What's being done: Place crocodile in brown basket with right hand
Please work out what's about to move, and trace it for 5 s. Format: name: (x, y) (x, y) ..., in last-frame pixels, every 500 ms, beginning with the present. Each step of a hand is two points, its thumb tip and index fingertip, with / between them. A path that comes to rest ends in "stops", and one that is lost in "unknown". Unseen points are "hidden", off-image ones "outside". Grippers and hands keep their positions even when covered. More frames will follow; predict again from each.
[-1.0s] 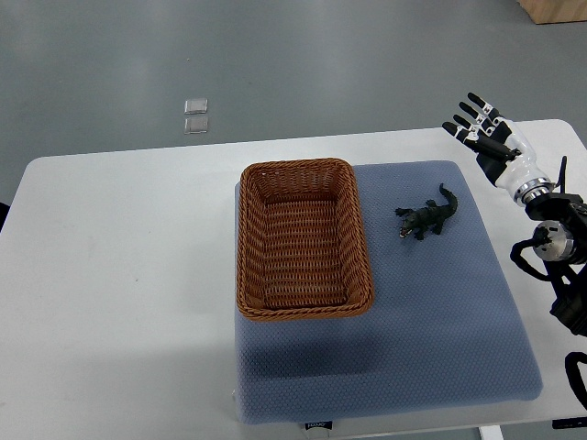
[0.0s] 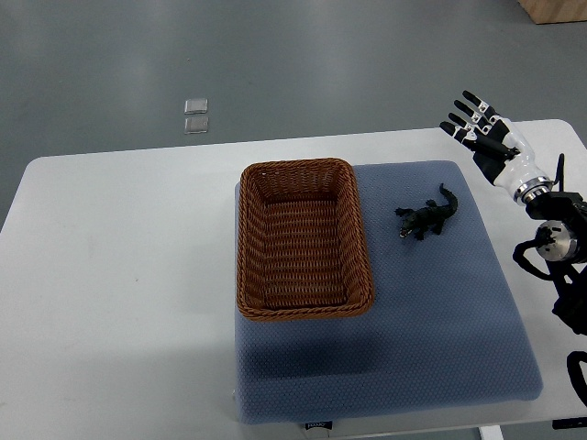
dark green toy crocodile: (427, 215) (427, 215) (427, 215) (427, 215) (427, 215) (427, 215) (427, 215) (427, 215) (427, 213) (426, 209) (427, 202)
white and black robot hand: (466, 140)/(465, 93) (471, 139)/(470, 92) (474, 138)/(474, 91) (473, 137)/(471, 88) (417, 179)/(419, 122) (435, 212)/(415, 156) (444, 229)/(411, 176) (443, 233)/(410, 185) (441, 236)/(411, 195) (436, 232)/(414, 199) (435, 225)/(417, 192)

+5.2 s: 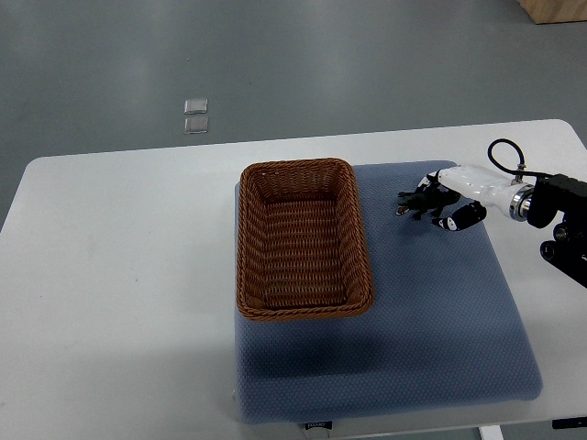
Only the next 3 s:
dark green toy crocodile: (427, 199) (379, 174) (327, 165) (307, 211) (305, 229) stops
white and black robot hand: (435, 223)/(418, 188) (391, 199)/(371, 161) (346, 191)/(321, 149) (332, 230)/(298, 187) (338, 223)/(299, 164) (355, 176)/(343, 111) (382, 141)/(399, 80)

